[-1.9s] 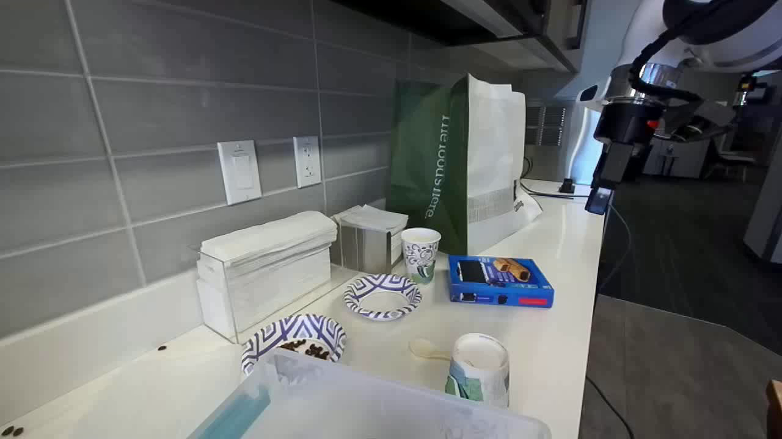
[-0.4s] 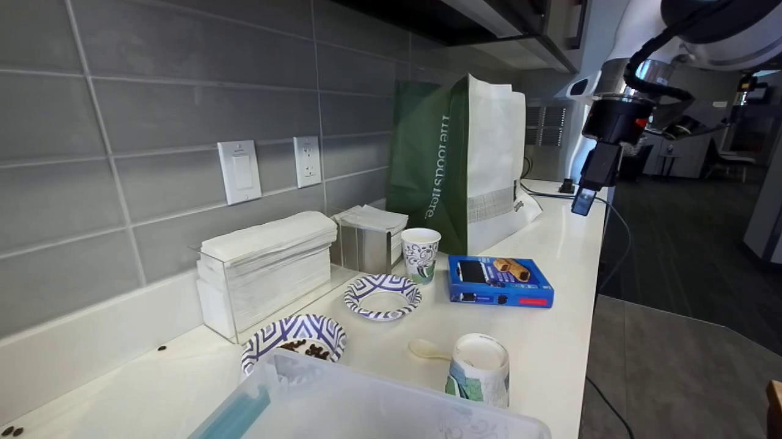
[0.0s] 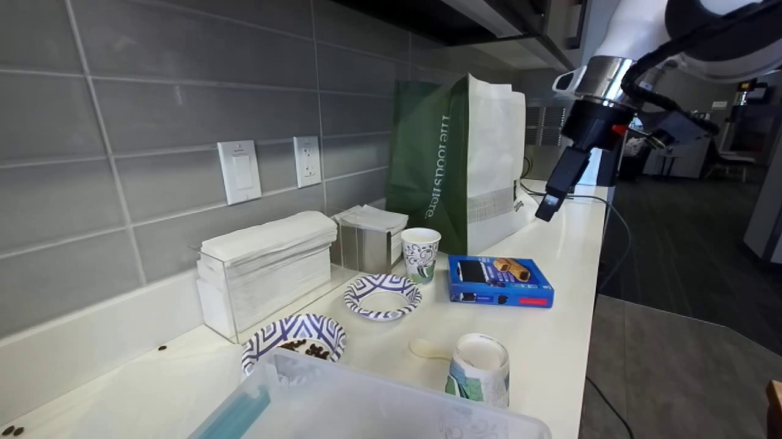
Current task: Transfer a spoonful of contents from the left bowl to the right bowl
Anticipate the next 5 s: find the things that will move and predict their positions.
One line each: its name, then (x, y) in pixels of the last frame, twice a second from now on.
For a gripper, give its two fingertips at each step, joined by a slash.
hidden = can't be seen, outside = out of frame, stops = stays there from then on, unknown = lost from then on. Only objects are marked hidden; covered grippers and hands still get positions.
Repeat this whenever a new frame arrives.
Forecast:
cream plastic spoon: (455, 355) (455, 355) (455, 355) (455, 355) (455, 355) (455, 355) (454, 355) (454, 354) (460, 346) (471, 332) (477, 318)
gripper: (550, 211)/(542, 221) (526, 242)/(513, 262) (510, 274)/(496, 302) (493, 299)/(474, 330) (480, 316)/(459, 347) (468, 335)/(452, 360) (459, 351)/(452, 363) (450, 351)/(444, 361) (446, 349)/(442, 356) (460, 346)/(456, 353) (472, 303)/(470, 310)

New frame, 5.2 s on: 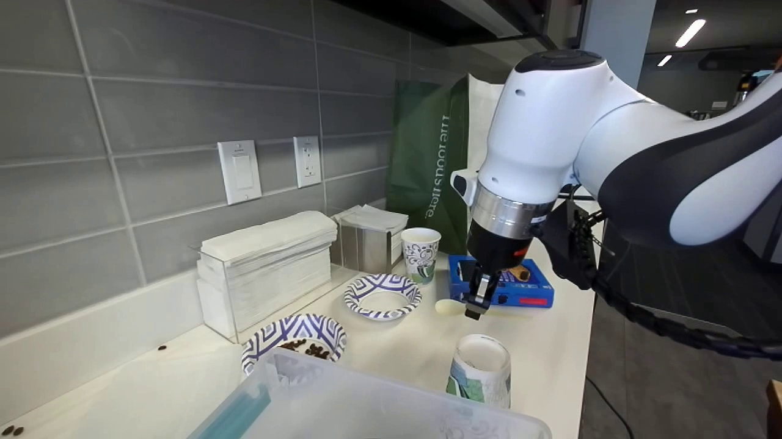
cream plastic spoon: (478, 312) (439, 290) (390, 289) (359, 301) (336, 314) (330, 315) (321, 326) (319, 321) (316, 324) (306, 340) (297, 346)
spoonful of coffee beans: (301, 350) (301, 350) (301, 350) (301, 350) (301, 350) (301, 350) (301, 350) (301, 350) (297, 350) (282, 358) (271, 364)
gripper: (473, 308)/(471, 315) (437, 288)/(435, 295) (383, 285)/(382, 292) (353, 293)/(353, 300) (334, 312)/(334, 319) (330, 313)/(329, 319) (320, 326)/(322, 333) (317, 317)/(320, 324) (312, 317)/(316, 324) (299, 327)/(303, 334) (292, 334)/(297, 341)

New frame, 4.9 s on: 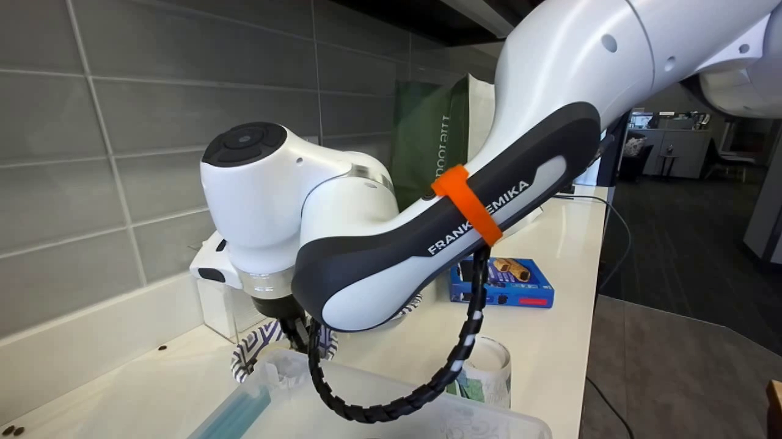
cream plastic spoon: (298, 345) (293, 350) (297, 354) (299, 348) (306, 332) (318, 316) (365, 302) (411, 280) (429, 272) (428, 268) (419, 269)
spoonful of coffee beans: (272, 363) (265, 368) (263, 370) (263, 362) (271, 344) (284, 324) (332, 299) (383, 272) (402, 265) (403, 267) (397, 273)
gripper: (293, 332)/(297, 339) (288, 348)/(292, 355) (294, 357)/(298, 364) (296, 353)/(299, 360) (301, 331)/(303, 337) (316, 313)/(318, 319) (361, 298)/(360, 304) (409, 277)/(406, 282) (425, 268)/(422, 273) (428, 263)/(425, 269) (418, 266)/(417, 273)

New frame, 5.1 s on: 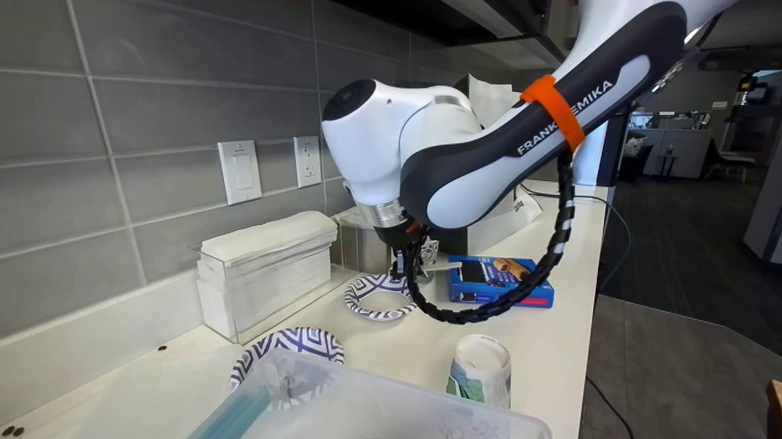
cream plastic spoon: (418, 270) (412, 270) (409, 276) (406, 266) (402, 273) (398, 283) (403, 305) (413, 331) (434, 332) (448, 341) (452, 346)
spoonful of coffee beans: (396, 274) (393, 279) (390, 304) stops
gripper: (417, 264)/(416, 271) (418, 252)/(419, 259) (403, 250)/(406, 257) (402, 251)/(405, 257) (411, 265)/(413, 272) (398, 275)/(398, 282) (388, 306)/(386, 312) (407, 328)/(406, 333) (428, 327)/(428, 333) (447, 335)/(447, 342) (443, 304)/(441, 326)

